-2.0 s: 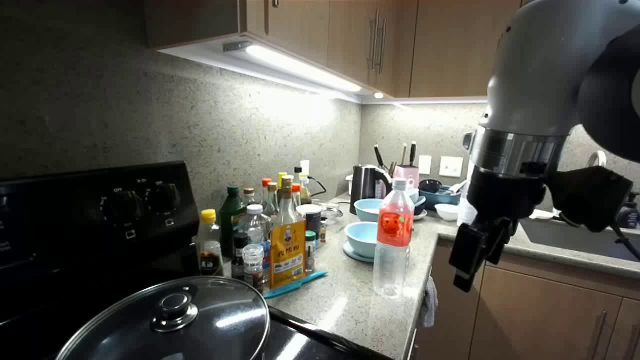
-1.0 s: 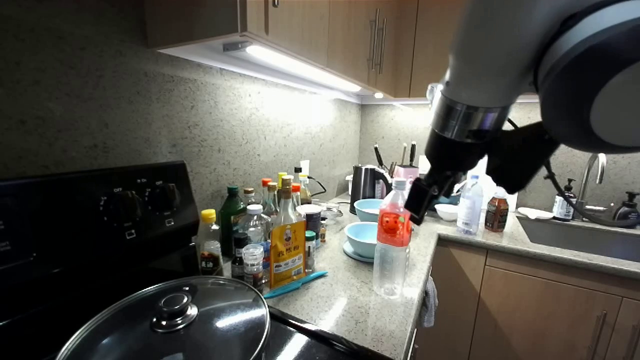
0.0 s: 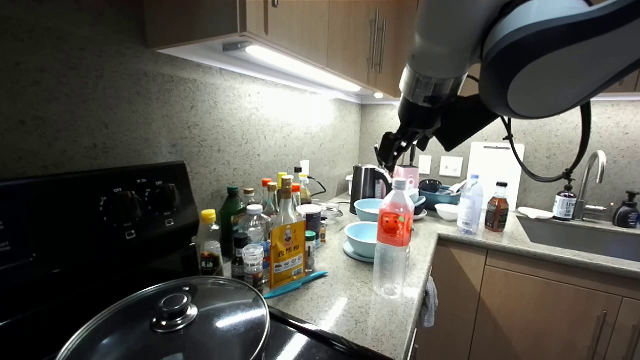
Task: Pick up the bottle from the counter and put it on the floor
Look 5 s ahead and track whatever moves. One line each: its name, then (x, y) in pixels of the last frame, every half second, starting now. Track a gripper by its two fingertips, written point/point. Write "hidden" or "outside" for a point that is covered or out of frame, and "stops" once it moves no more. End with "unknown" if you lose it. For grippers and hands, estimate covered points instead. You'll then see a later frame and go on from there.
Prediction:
gripper: (419, 149)/(390, 168) (440, 150)/(409, 165) (440, 170)/(409, 182) (435, 171)/(405, 183) (429, 183)/(399, 194) (424, 180)/(394, 190) (415, 181)/(385, 188) (413, 186)/(383, 189) (418, 183)/(387, 187) (411, 196)/(379, 195) (399, 204)/(378, 200)

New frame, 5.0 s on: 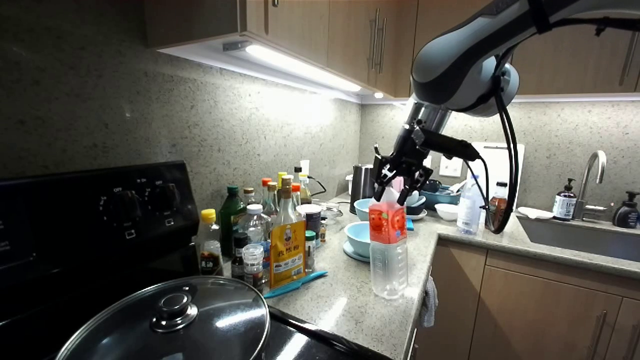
gripper: (399, 204)/(378, 200) (404, 202)/(376, 197) (404, 202)/(376, 197) (398, 193)/(367, 184) (397, 192)/(367, 185) (412, 196)/(382, 193) (414, 198)/(383, 196) (412, 193)/(381, 194) (408, 189)/(376, 189) (404, 185)/(373, 184) (406, 185)/(376, 183)

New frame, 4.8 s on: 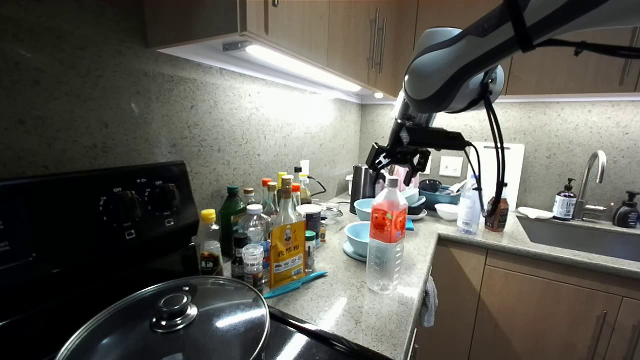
clear plastic bottle with red label: (387, 238) (387, 238) (387, 238) (384, 238) (382, 238) (386, 239) (401, 242) (410, 245) (417, 248) (423, 249) (428, 248)
gripper: (405, 185)/(374, 184) (406, 185)/(376, 184) (406, 185)/(376, 184) (399, 188)/(377, 187) (393, 189)/(381, 188) (398, 190)/(385, 189) (415, 192)/(402, 191) (425, 193)/(411, 192) (431, 196)/(417, 194) (443, 197)/(429, 194) (449, 192)/(434, 189)

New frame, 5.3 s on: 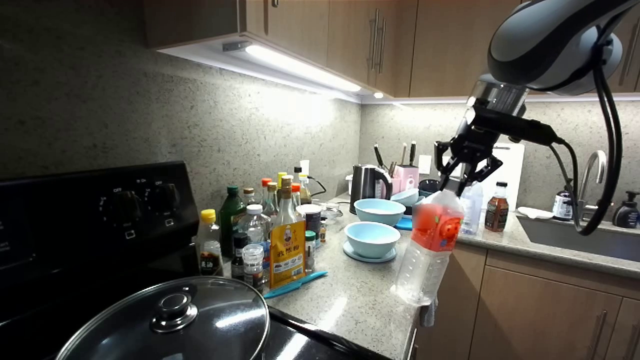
clear plastic bottle with red label: (430, 247) (424, 236) (434, 241) (453, 248) (459, 255) (462, 258) (471, 261) (477, 267) (488, 282) (476, 285) (480, 299)
gripper: (456, 195)/(441, 190) (454, 187)/(440, 182) (461, 192)/(446, 188) (482, 197)/(466, 193) (487, 205)/(472, 199) (491, 210)/(476, 204) (499, 214)/(484, 208) (500, 215)/(484, 210) (510, 234)/(495, 229) (502, 238)/(487, 232) (508, 249)/(492, 243)

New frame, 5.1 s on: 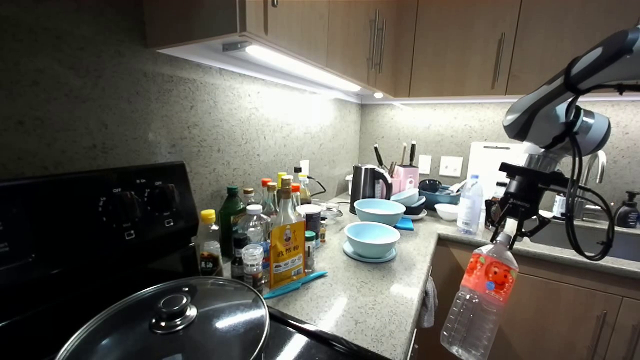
clear plastic bottle with red label: (481, 301) (481, 304) (487, 313) (490, 327) (488, 345) (490, 350) (489, 345) (495, 338) (492, 341) (489, 346) (486, 350)
gripper: (509, 250)/(494, 244) (508, 252)/(493, 246) (513, 265)/(498, 259) (514, 279)/(499, 273) (506, 294)/(491, 288) (505, 299)/(490, 294) (505, 295)/(491, 290) (512, 289)/(498, 284) (510, 293)/(495, 288) (505, 298)/(491, 293) (502, 301)/(489, 296)

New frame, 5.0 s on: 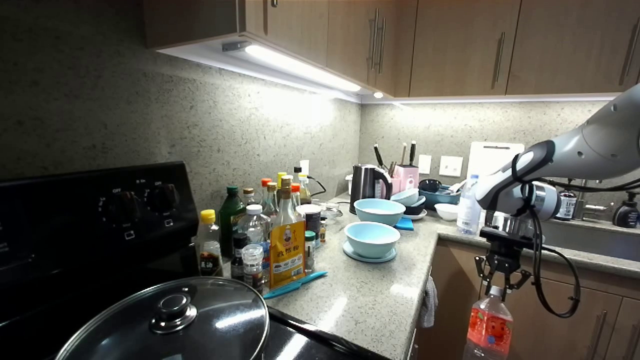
clear plastic bottle with red label: (486, 350) (483, 355) (481, 359) (479, 354) (472, 338) (472, 342) (473, 345) (472, 349) (465, 353) (455, 326) (456, 331)
gripper: (502, 301)/(489, 296) (500, 305)/(486, 300) (497, 313)/(483, 308) (496, 313)/(482, 308) (489, 292)/(476, 287) (489, 290)/(476, 285) (488, 294)/(475, 289) (490, 306)/(476, 300) (487, 314)/(473, 308) (476, 286)/(464, 279) (477, 291)/(465, 285)

